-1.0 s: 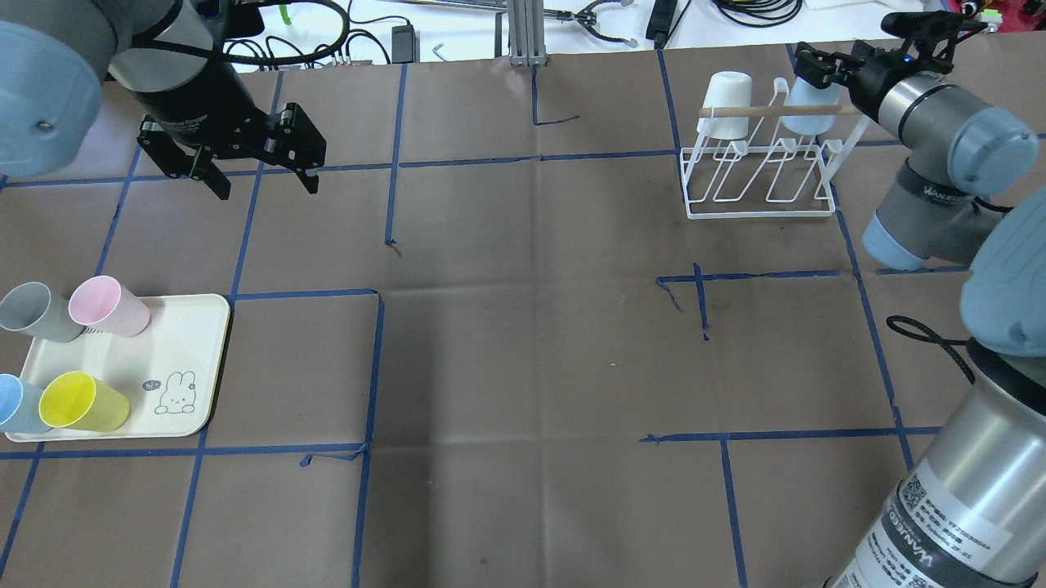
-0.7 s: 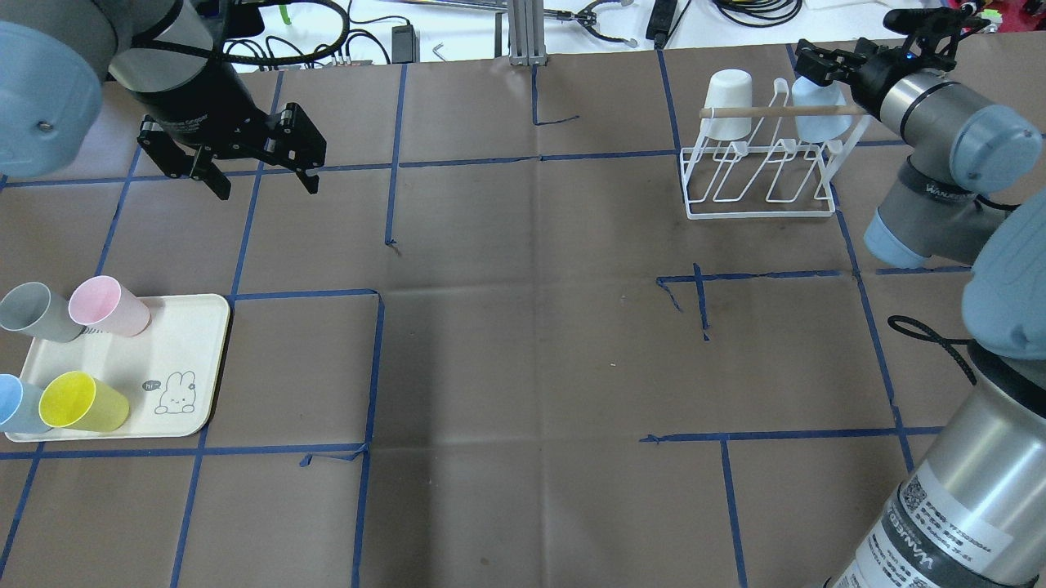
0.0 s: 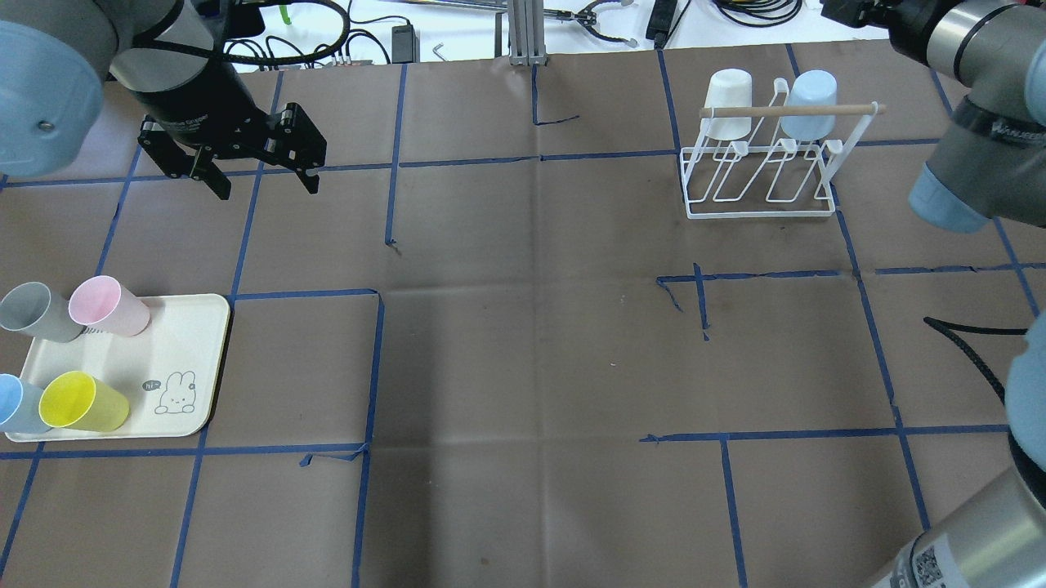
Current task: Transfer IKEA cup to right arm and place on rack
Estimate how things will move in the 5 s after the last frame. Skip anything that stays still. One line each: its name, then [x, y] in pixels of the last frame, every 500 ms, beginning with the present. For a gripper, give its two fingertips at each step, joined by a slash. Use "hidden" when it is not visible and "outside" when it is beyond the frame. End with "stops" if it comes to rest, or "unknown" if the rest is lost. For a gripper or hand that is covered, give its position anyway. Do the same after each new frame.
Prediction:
robot's right gripper: outside outside/[870, 9] [780, 62]/[850, 75] [770, 149]/[850, 161] [744, 192]/[834, 198] [720, 204]/[810, 207] [711, 211]/[801, 210] stops

